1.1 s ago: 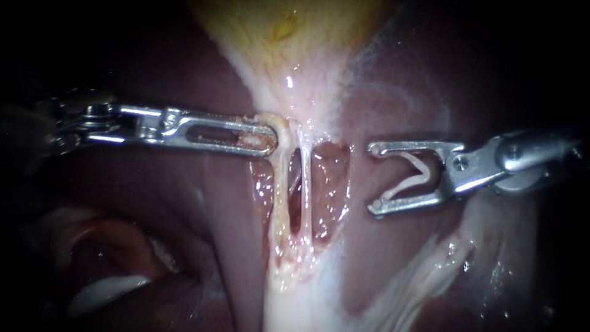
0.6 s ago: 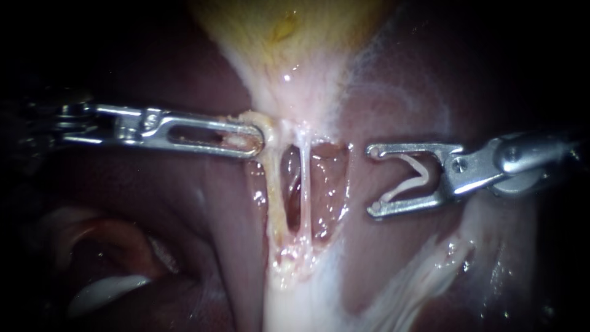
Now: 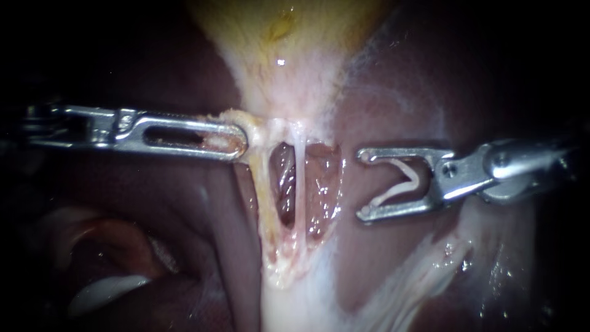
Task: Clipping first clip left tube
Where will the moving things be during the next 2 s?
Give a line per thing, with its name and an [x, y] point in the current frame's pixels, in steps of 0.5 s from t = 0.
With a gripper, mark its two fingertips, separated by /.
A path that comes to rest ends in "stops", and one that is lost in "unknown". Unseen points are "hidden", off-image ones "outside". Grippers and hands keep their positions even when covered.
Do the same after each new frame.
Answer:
white surgical clip: [394, 184] [343, 205] [297, 221] [269, 236] [263, 239]
right gripper: [359, 155]/[360, 216] [311, 179]/[309, 237] [272, 196]/[263, 251] [239, 212]/[235, 265] [232, 228]/[231, 258]

